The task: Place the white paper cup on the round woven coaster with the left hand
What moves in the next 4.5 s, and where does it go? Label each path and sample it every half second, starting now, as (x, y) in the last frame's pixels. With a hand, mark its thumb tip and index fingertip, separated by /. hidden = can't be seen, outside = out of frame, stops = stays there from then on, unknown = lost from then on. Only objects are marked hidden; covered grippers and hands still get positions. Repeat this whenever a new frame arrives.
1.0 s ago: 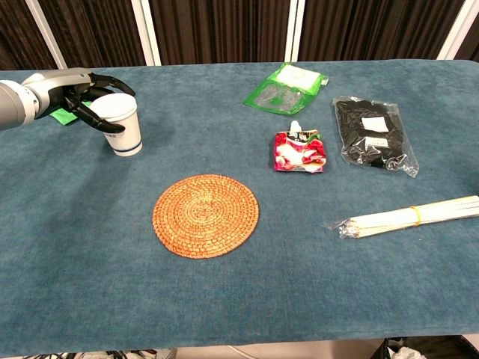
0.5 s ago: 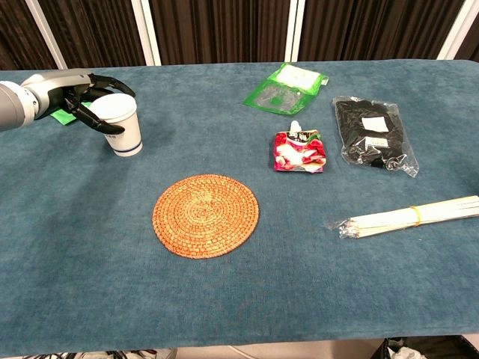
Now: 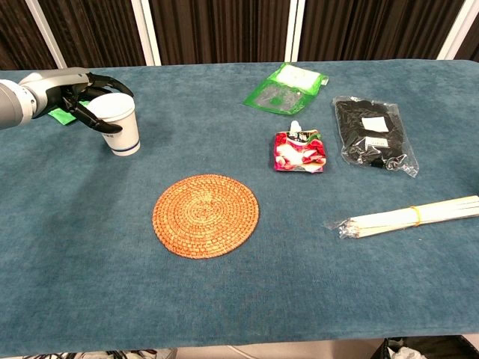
white paper cup: (116, 123) (116, 123) (117, 108) (153, 160) (185, 181) (202, 180) (204, 182) stops
left robot hand: (120, 129)/(132, 95) (121, 129)/(133, 96) (118, 114)/(136, 79) (148, 168)/(183, 128) (181, 191)/(218, 148) (202, 193)/(232, 149) (181, 190)/(220, 125) (152, 185)/(198, 108) outside outside

